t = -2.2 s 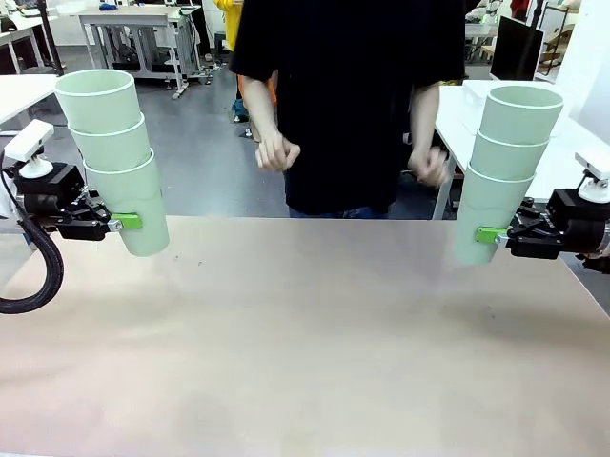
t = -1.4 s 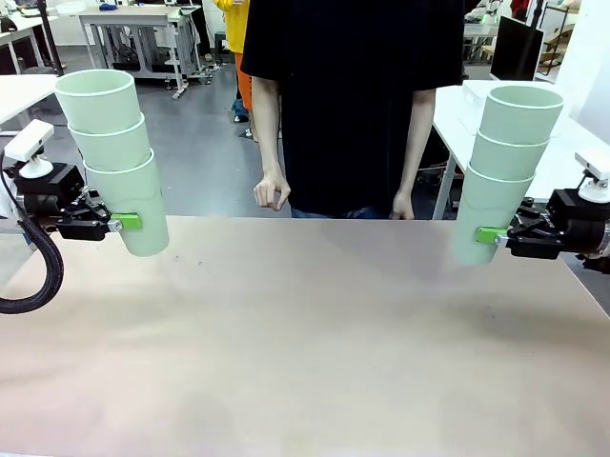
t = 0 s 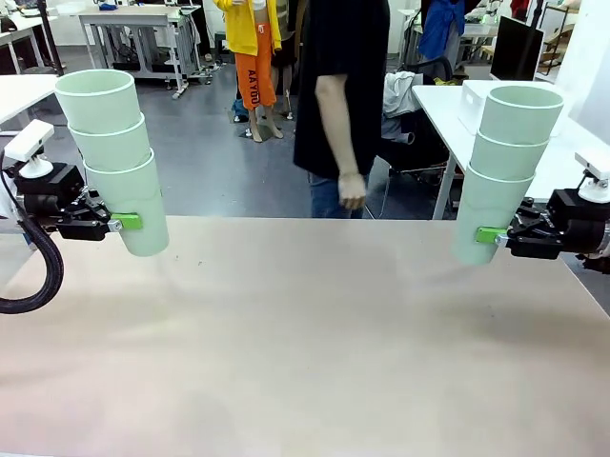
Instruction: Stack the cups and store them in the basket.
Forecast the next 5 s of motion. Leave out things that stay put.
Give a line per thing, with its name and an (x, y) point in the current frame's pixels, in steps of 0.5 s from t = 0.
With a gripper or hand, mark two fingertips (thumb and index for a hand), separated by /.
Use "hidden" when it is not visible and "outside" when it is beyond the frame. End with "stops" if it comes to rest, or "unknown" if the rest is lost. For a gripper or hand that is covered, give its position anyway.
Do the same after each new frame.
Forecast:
white plastic basket: (511, 112) (511, 112) (509, 110) (469, 99) (450, 93) (427, 110) (403, 134) (357, 162) (314, 204) (308, 241) (313, 245)
hand on the left: (364, 202)/(356, 207) (447, 146)/(441, 156) (510, 89)/(513, 100) (529, 84)/(528, 95) (465, 89)/(459, 106) (402, 106)/(400, 125) (352, 127)/(350, 144) (279, 139)/(272, 156) (231, 165)/(216, 173) (214, 194)/(198, 200) (214, 196)/(197, 203)
hand on the right: outside (463, 104)/(478, 93) (458, 110)/(467, 102) (430, 72)/(434, 69) (429, 59)/(440, 57) (443, 72)/(452, 73) (443, 96)/(451, 96) (420, 115)/(430, 124) (402, 155)/(414, 169) (406, 186)/(420, 201) (417, 188)/(430, 203)

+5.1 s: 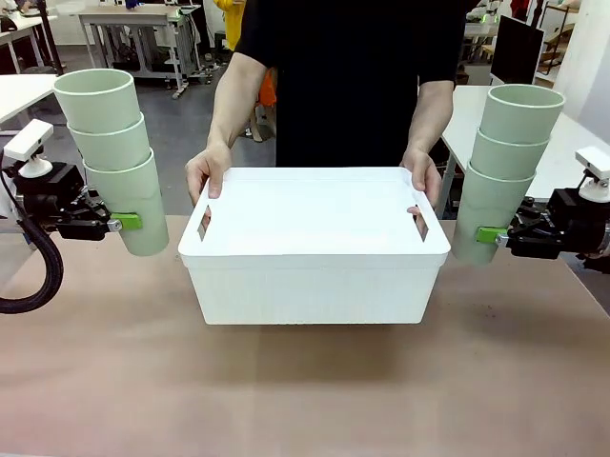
stack of three green cups: (116, 161) (116, 161) (116, 161) (116, 161) (116, 161) (116, 161) (116, 161) (125, 158) (167, 145) (208, 131) (253, 155)
hand on the left: (214, 196)/(197, 204) (217, 197)/(199, 206) (217, 196)/(199, 206) (210, 185)/(196, 201) (208, 181)/(198, 199) (206, 181)/(197, 200) (205, 188)/(196, 206) (207, 207)/(200, 222) (206, 209)/(200, 224) stops
hand on the right: (419, 189)/(432, 204) (424, 185)/(436, 200) (423, 179)/(436, 195) (418, 181)/(431, 198) (420, 180)/(432, 196) (419, 178)/(431, 194) (416, 168)/(429, 185) (412, 150)/(428, 170) (411, 152)/(426, 171) (409, 154)/(425, 173) (408, 157)/(423, 176)
robot's left gripper: (142, 221)/(161, 192) (142, 221)/(161, 192) (142, 221)/(161, 192) (142, 221)/(161, 192) (142, 221)/(161, 192) (142, 221)/(161, 192) (142, 221)/(161, 192) (142, 221)/(161, 192) (147, 215)/(162, 188) (174, 180)/(187, 151) (238, 218)/(240, 187)

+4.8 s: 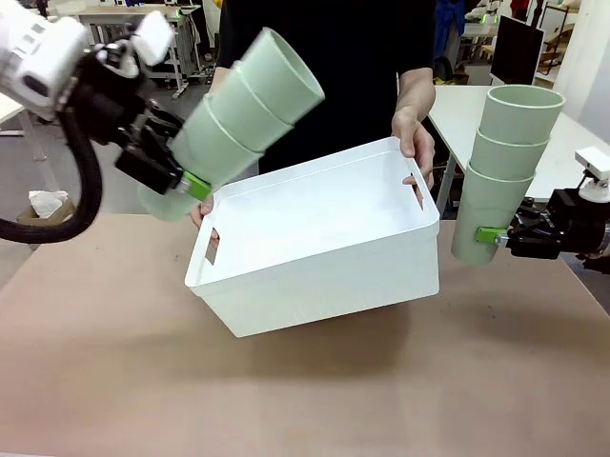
stack of three green cups: (234, 123) (281, 203) (310, 233) (307, 247) (297, 278) (292, 284) (295, 277) (299, 272) (305, 273) (316, 277) (326, 281)
stack of three green cups: (504, 173) (504, 173) (504, 173) (504, 173) (504, 173) (504, 173) (504, 173) (504, 173) (504, 172) (500, 168) (497, 164)
white plastic basket: (317, 239) (315, 241) (313, 243) (310, 244) (310, 248) (307, 249) (307, 246) (304, 242) (297, 237) stops
hand on the left: (206, 211)/(200, 227) (203, 214)/(198, 228) (202, 217)/(197, 231) (201, 216)/(196, 231) (203, 221)/(199, 237) (202, 220)/(197, 237) (198, 198)/(190, 217) (195, 174)/(186, 195) (196, 154)/(186, 180) (200, 149)/(189, 175) (203, 144)/(192, 169)
hand on the right: (409, 155)/(424, 174) (406, 159)/(422, 178) (405, 162)/(419, 183) (403, 164)/(417, 185) (399, 175)/(412, 195) (399, 177)/(412, 197) (409, 180)/(419, 198) (414, 189)/(423, 205) (411, 204)/(418, 219) (410, 212)/(417, 226) (409, 219)/(416, 233)
robot's left gripper: (212, 196)/(218, 165) (260, 252)/(260, 223) (288, 270)/(285, 243) (287, 272)/(283, 243) (287, 270)/(283, 239) (272, 225)/(267, 196) (167, 151)/(181, 132) (44, 178)/(78, 159) (37, 184)/(73, 165) stops

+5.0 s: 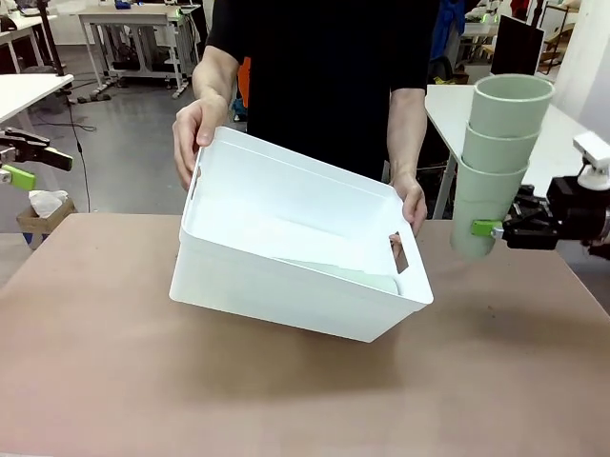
stack of three green cups: (326, 281) (328, 282) (330, 283) (326, 282) (319, 272) (322, 275) (324, 278) (330, 274) (336, 268) (337, 247) hidden
stack of three green cups: (497, 164) (402, 158) (322, 164) (315, 178) (298, 198) (302, 215) (305, 233) (312, 235) (318, 235) (323, 217) (324, 210)
white plastic basket: (296, 239) (299, 240) (301, 241) (297, 240) (289, 231) (294, 234) (300, 237) (303, 236) (306, 234) (306, 217) (305, 210)
hand on the left: (203, 144)/(192, 169) (205, 145)/(194, 171) (207, 147)/(196, 172) (204, 149)/(193, 174) (196, 140)/(183, 164) (202, 145)/(189, 169) (207, 149)/(196, 173) (206, 154)/(196, 177) (204, 158)/(194, 181) (205, 149)/(196, 169) (205, 144)/(195, 163)
hand on the right: (409, 219)/(416, 233) (412, 221)/(418, 234) (414, 222)/(420, 234) (422, 215)/(411, 229) (408, 211)/(401, 224) (408, 213)/(405, 226) (408, 215)/(409, 228) (410, 208)/(414, 219) (412, 199)/(418, 208) (413, 174)/(420, 186) (411, 162)/(418, 176)
robot's right gripper: (464, 201)/(470, 225) (406, 164)/(401, 195) (363, 186)/(354, 219) (350, 194)/(339, 223) (333, 207)/(323, 237) (342, 222)/(334, 253) (346, 216)/(337, 253) (351, 180)/(340, 220) (440, 139)/(428, 175) (526, 141)/(518, 164) (529, 174)/(525, 196)

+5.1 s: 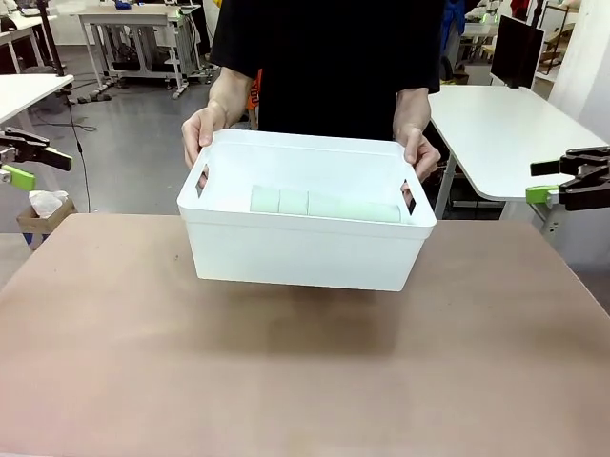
stack of three green cups: (324, 209) (321, 204) (343, 175) hidden hidden hidden hidden hidden hidden hidden hidden
white plastic basket: (305, 209) (302, 205) (345, 175) (410, 151) (472, 102) (511, 82) (524, 81) (526, 101) (523, 113) stops
hand on the left: (205, 144)/(194, 163) (202, 140)/(192, 159) (230, 116)/(225, 140) (311, 105)/(317, 136) (422, 79)/(433, 104) (501, 71)/(506, 86) (534, 73)/(535, 86) (539, 94)/(539, 108) (535, 110)/(534, 123) (534, 115)/(532, 127) (534, 116)/(532, 128)
hand on the right: (410, 161)/(417, 175) (406, 155)/(416, 169) (432, 118)/(444, 126) (463, 97)/(473, 99) (484, 53)/(493, 52) (488, 42)/(496, 39) (487, 47)/(494, 44) (492, 69)/(497, 68) (493, 80)/(500, 79) stops

